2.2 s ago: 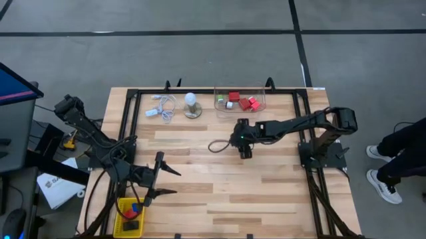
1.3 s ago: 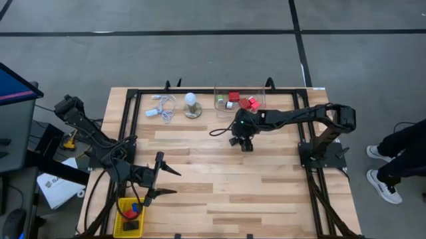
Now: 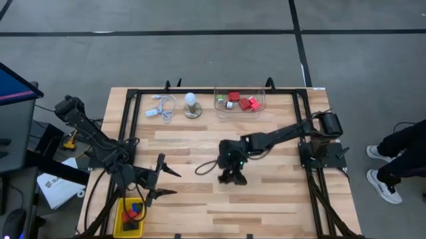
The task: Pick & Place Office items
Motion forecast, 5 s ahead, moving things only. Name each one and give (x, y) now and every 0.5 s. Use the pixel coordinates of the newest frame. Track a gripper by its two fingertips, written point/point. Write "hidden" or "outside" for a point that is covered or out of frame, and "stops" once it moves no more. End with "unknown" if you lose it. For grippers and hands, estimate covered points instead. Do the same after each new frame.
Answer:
small black rectangular office item: (225, 179) (215, 204) (213, 204) (206, 211) (206, 215) (208, 218) (211, 224) (214, 229) (216, 231) (208, 226) (203, 219)
robot's left gripper: (181, 177)/(177, 192) (195, 199)/(190, 212) (200, 212)/(195, 222) (200, 214)/(195, 223) (199, 215)/(194, 224) (197, 221)/(190, 230) (195, 223)/(188, 232) (197, 215)/(190, 224) (196, 219)/(189, 228) (191, 226)/(183, 236) (195, 220)/(188, 230)
robot's right gripper: (226, 182)/(224, 177) (218, 210)/(213, 204) (215, 209)/(209, 203) (209, 217)/(203, 212) (208, 220)/(201, 215) (211, 223)/(204, 218) (214, 229)/(206, 225) (218, 234)/(210, 230) (219, 236)/(211, 232) (212, 232)/(205, 227) (203, 220)/(197, 215)

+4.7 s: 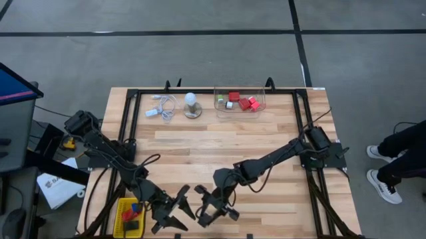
small black rectangular office item: (205, 220) (202, 218) (202, 219) (201, 218) (200, 218) (199, 217) (203, 219) (205, 218) (203, 213) (201, 209) (199, 207)
robot's left gripper: (195, 221)/(187, 231) (195, 220)/(187, 229) (195, 220)/(187, 230) (195, 220)/(188, 229) (194, 222)/(187, 231) (190, 224)/(182, 234) (186, 230)/(176, 238) (192, 192)/(189, 201) (195, 196)/(194, 202) (194, 205)/(192, 212) (199, 203)/(196, 210)
robot's right gripper: (208, 226)/(201, 221) (205, 223)/(198, 217) (204, 223)/(197, 218) (203, 222)/(196, 217) (203, 223)/(196, 217) (200, 221)/(193, 215) (202, 222)/(196, 216) (202, 217)/(198, 210) (200, 212)/(196, 205) stops

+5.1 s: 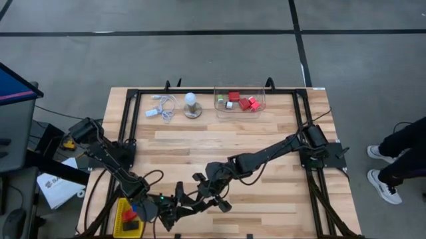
small black rectangular office item: (199, 206) (190, 204) (182, 202) hidden hidden hidden hidden hidden hidden (138, 224) (138, 224)
robot's left gripper: (198, 205)/(196, 212) (198, 210)/(197, 212) (184, 203)/(183, 205) (154, 204)/(153, 207) (130, 217)/(130, 220) (135, 220)/(135, 223) (140, 214)/(139, 225) (151, 191)/(149, 201) (173, 164)/(170, 174) (164, 155)/(160, 162) (164, 159)/(161, 164)
robot's right gripper: (200, 211)/(196, 205) (201, 212)/(196, 205) (204, 199)/(199, 190) (212, 197)/(209, 189) (215, 198)/(212, 190) (216, 202)/(214, 193) (216, 201)/(214, 193) (222, 184)/(219, 175) (235, 169)/(234, 159) (239, 176)/(237, 166) (242, 173)/(240, 163)

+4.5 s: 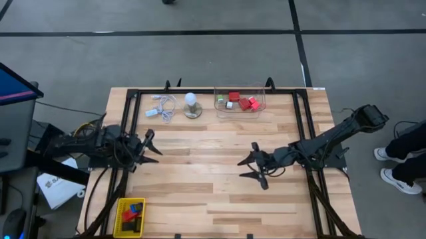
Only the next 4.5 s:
robot's left gripper: (164, 155)/(160, 162) (164, 159)/(161, 164) (170, 159)/(168, 164) (171, 158)/(168, 163) (171, 157)/(169, 161) (172, 152)/(171, 157) stops
robot's right gripper: (239, 176)/(237, 166) (242, 173)/(240, 163) (250, 167)/(248, 158) (258, 162)/(254, 156) (266, 159)/(263, 151) (267, 160)/(265, 151) (270, 167)/(266, 159) stops

